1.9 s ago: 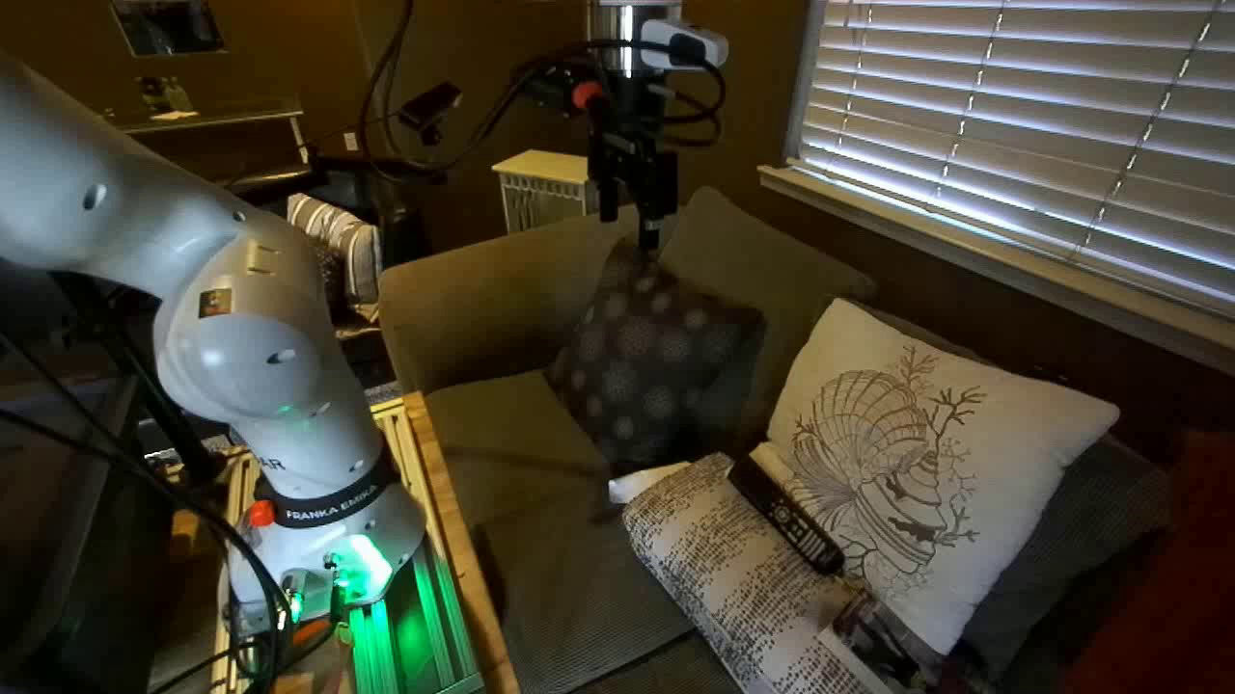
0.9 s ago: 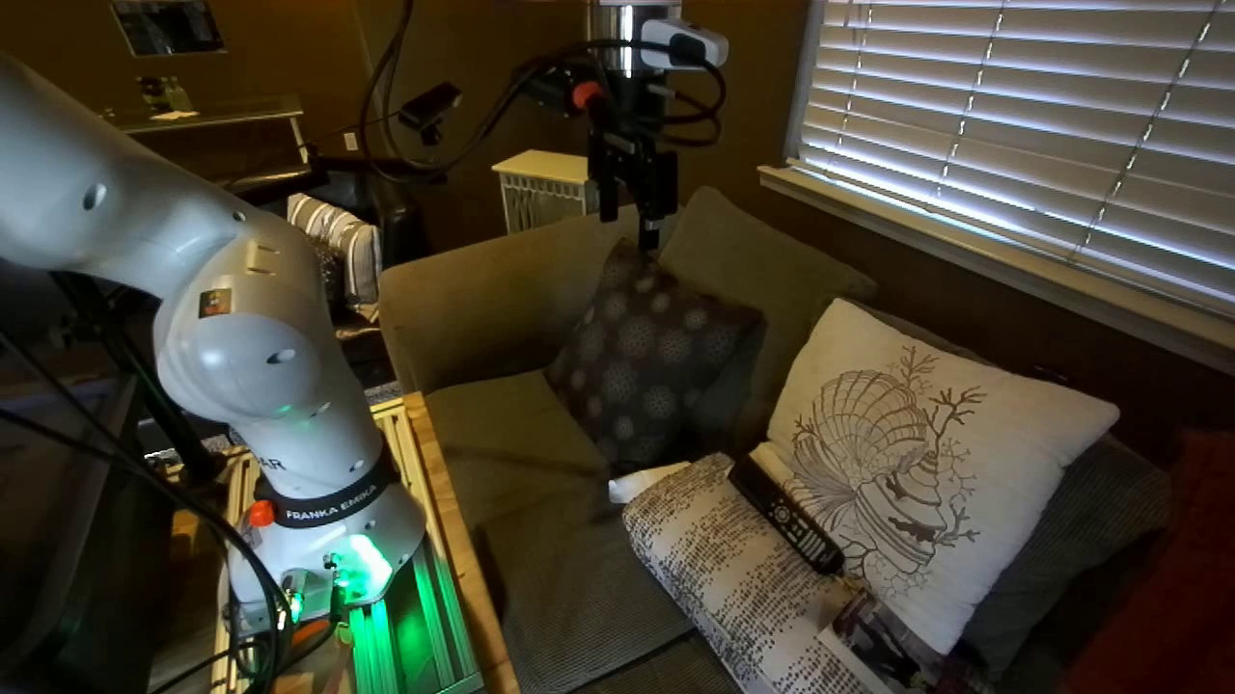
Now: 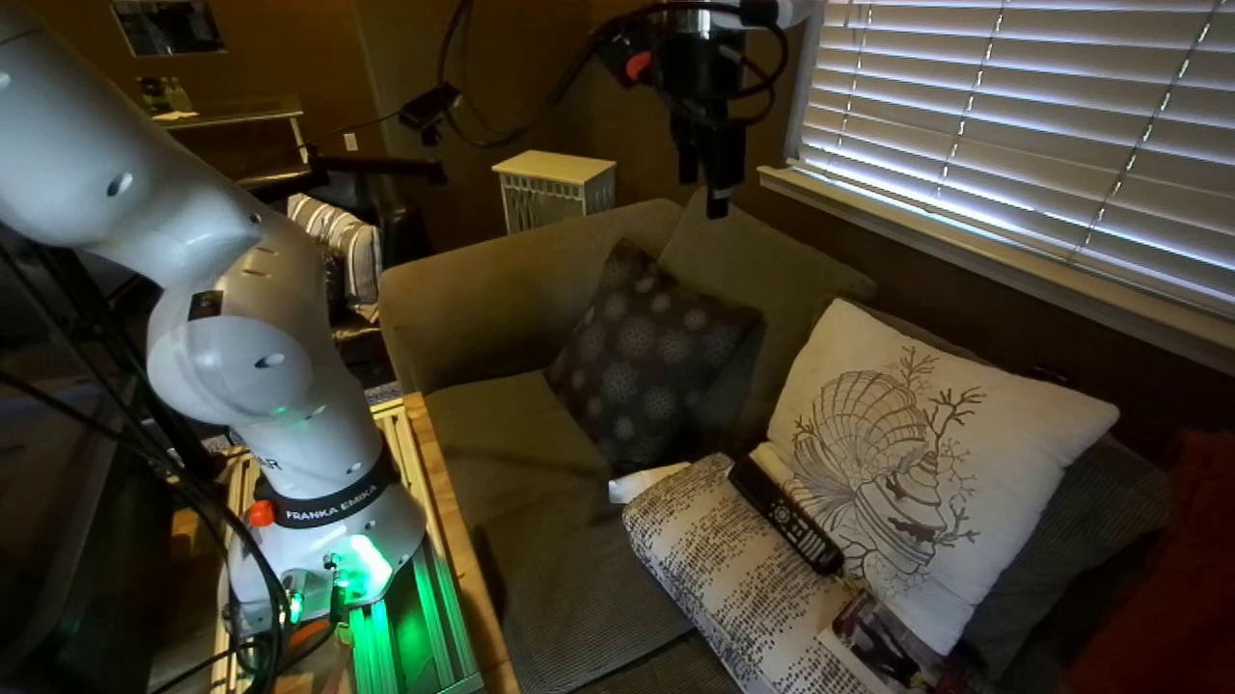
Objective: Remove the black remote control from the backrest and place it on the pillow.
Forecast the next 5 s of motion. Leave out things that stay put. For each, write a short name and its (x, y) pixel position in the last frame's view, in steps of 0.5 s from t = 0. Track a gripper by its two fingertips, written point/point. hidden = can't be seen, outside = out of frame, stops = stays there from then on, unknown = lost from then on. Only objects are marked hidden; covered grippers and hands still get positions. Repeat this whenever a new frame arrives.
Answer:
gripper: (720, 215)/(695, 185) (814, 199)/(777, 169) (922, 216)/(863, 186) (981, 234)/(909, 202) (987, 231)/(914, 200) (1069, 228)/(971, 203) (1134, 249)/(1021, 229) (1152, 295)/(1045, 271) (1150, 307)/(1048, 280) (1141, 325)/(1044, 299) (1113, 345)/(1023, 324)

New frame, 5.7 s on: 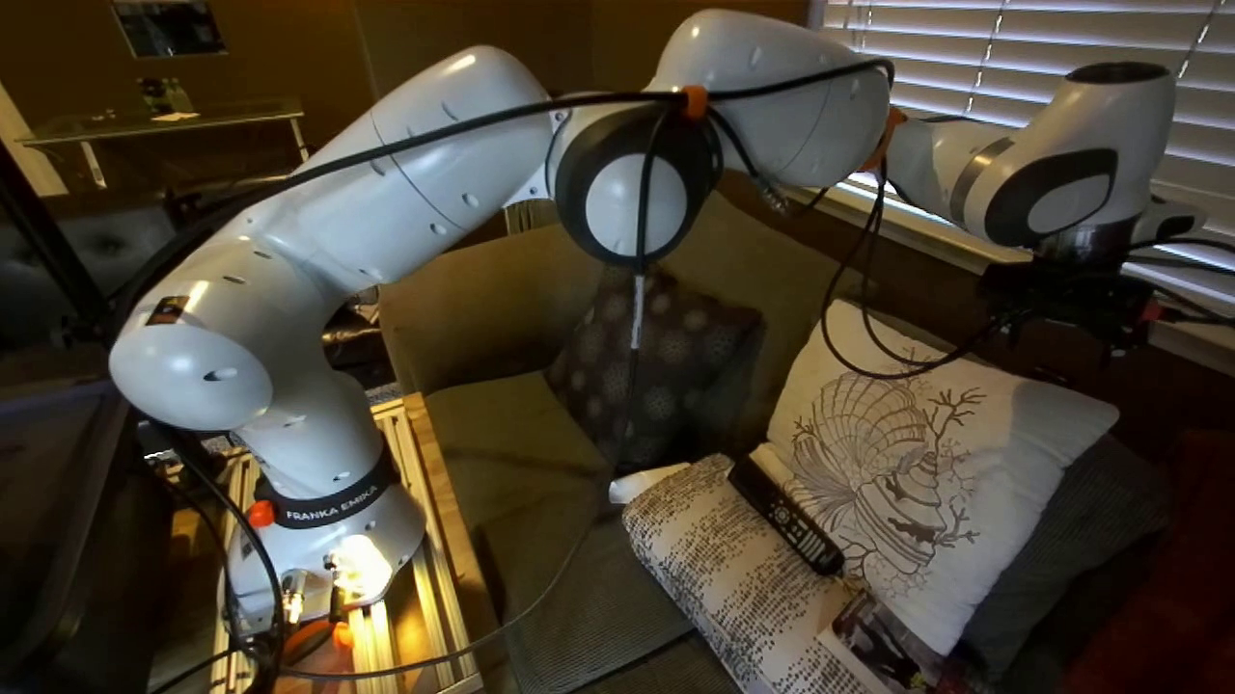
gripper: (1104, 364)/(1018, 346) (1088, 377)/(1008, 358) (1084, 388)/(1009, 365) (1071, 409)/(1001, 382) (1059, 410)/(1008, 390) (1048, 407)/(1013, 393) (1066, 409)/(998, 383) (1079, 403)/(1011, 375) (1074, 411)/(1008, 381) (1056, 412)/(1015, 394) (1051, 409)/(1010, 391)

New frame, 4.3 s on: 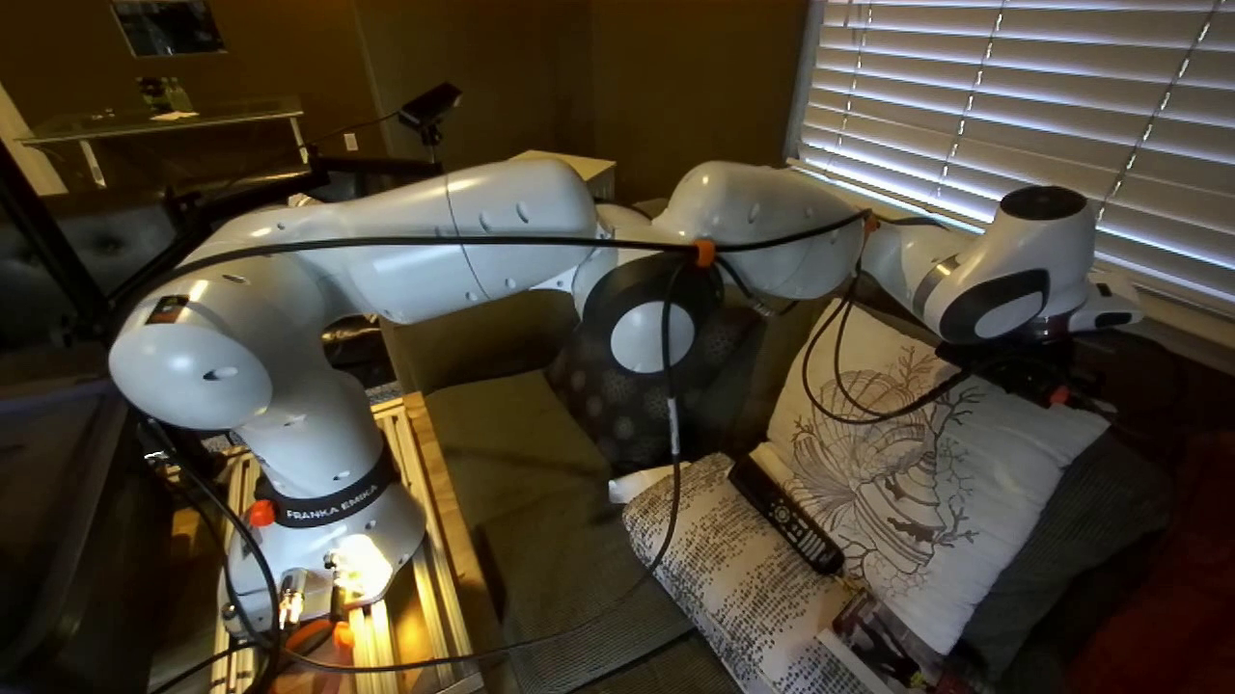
short black remote control: hidden hidden hidden (1029, 357) (1032, 341) (1043, 309) (1054, 286) (1044, 294) (1011, 320) (977, 338) (944, 361)
gripper: (1060, 413)/(1012, 392) (1053, 412)/(1012, 394) (1054, 393)/(1012, 376) (1058, 366)/(1016, 350) (1069, 334)/(1026, 319) (1087, 298)/(1041, 283) (1101, 275)/(1052, 261) (1098, 286)/(1049, 270) (1051, 316)/(1006, 299) (1013, 335)/(967, 318) (983, 360)/(938, 341)

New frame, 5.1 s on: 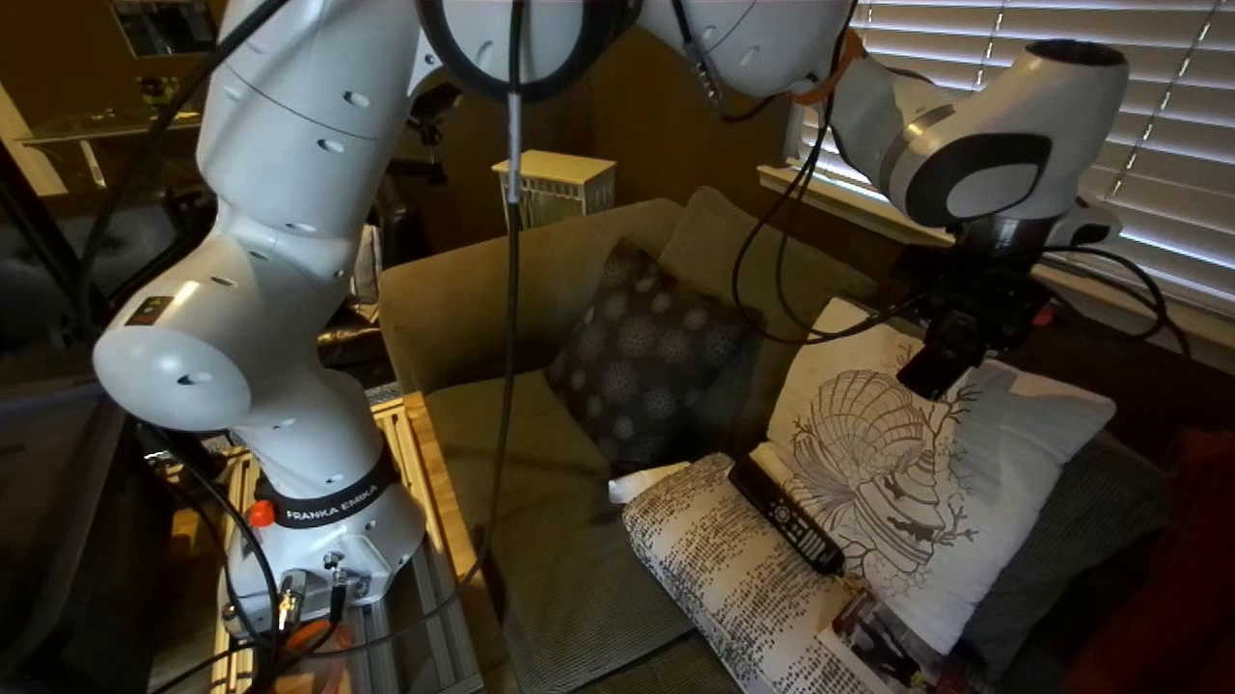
short black remote control: (940, 364) (927, 368) (873, 405) (816, 439) (798, 455) (781, 471) (780, 490) (782, 504) (782, 522) (777, 527) (772, 532)
gripper: (979, 363)/(935, 344) (965, 368)/(922, 348) (904, 418)/(874, 392) (843, 458)/(828, 427) (815, 476)/(808, 444) (801, 498)/(804, 466) (795, 509)/(804, 480) (790, 516)/(802, 489) (792, 533)/(807, 508) (784, 542)/(800, 520) (775, 545)/(791, 525)

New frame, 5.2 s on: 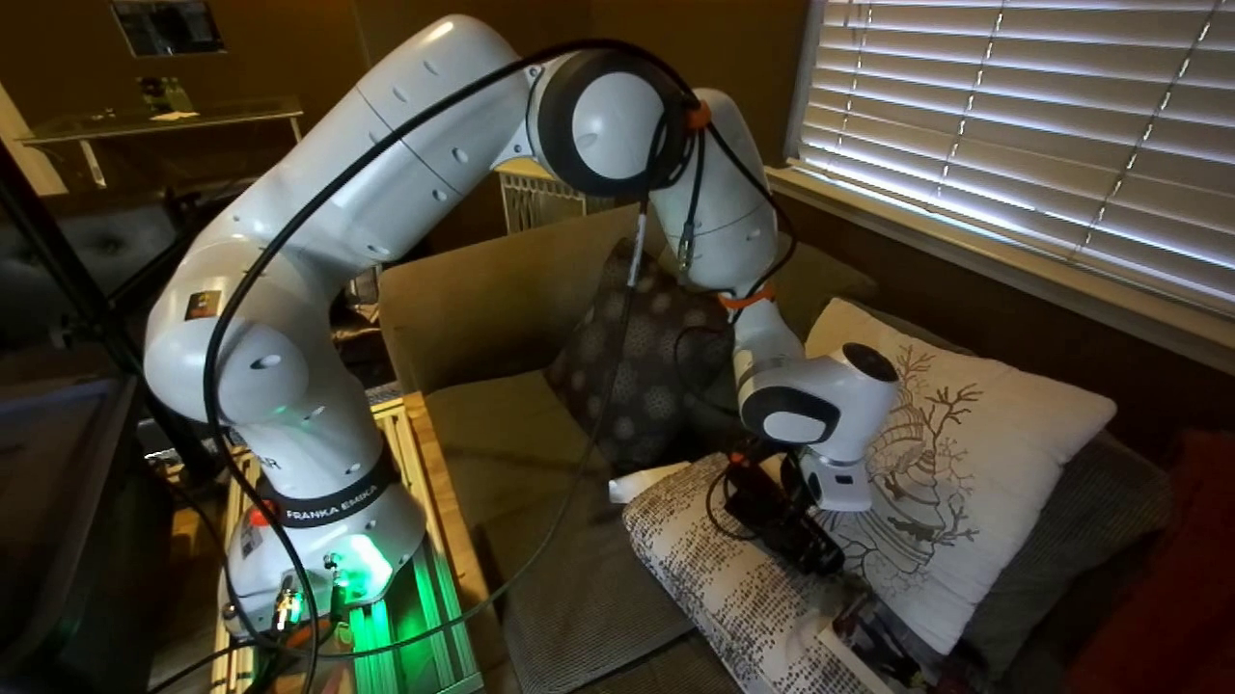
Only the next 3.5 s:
gripper: (772, 547)/(788, 527) (767, 552)/(790, 522) (770, 549)/(793, 515) (777, 544)/(791, 503) (787, 516)/(788, 467) (811, 498)/(793, 447) (845, 494)/(802, 450) (852, 493)/(805, 451)

